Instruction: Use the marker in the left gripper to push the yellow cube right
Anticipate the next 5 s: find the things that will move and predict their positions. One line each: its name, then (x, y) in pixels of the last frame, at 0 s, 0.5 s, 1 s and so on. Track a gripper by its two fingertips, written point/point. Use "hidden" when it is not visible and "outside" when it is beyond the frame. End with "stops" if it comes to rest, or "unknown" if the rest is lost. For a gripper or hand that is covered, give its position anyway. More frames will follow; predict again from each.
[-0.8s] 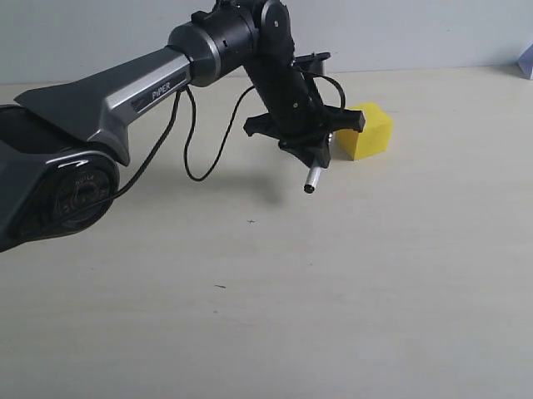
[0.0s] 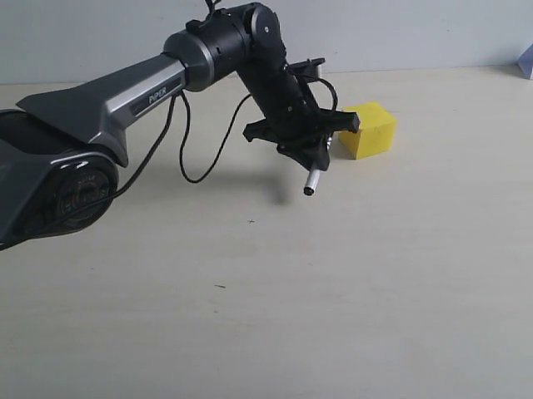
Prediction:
black and white marker: (323, 155) (323, 142) (313, 150) (342, 158) (323, 148) (287, 130) (274, 172) (262, 214) (256, 222) (252, 222) (249, 223)
yellow cube: (367, 130) (367, 130) (367, 130) (378, 128) stops
robot's left gripper: (315, 167)/(327, 167) (316, 152)/(329, 151) (306, 161)/(318, 159) (341, 172)/(353, 171) (315, 160)/(327, 161) (274, 140)/(286, 145) (193, 175)/(208, 179) (246, 236)/(262, 233) (250, 244)/(265, 242) (249, 236)/(263, 233) (246, 235)/(261, 233)

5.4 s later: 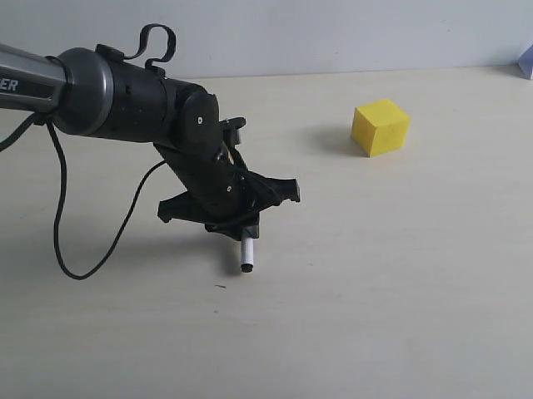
robot's left gripper: (245, 238)/(259, 236) (243, 240)/(258, 238) (242, 240)/(260, 238) (239, 238)/(266, 235) (263, 135)/(264, 135) (141, 185)/(141, 186) outside outside outside stops

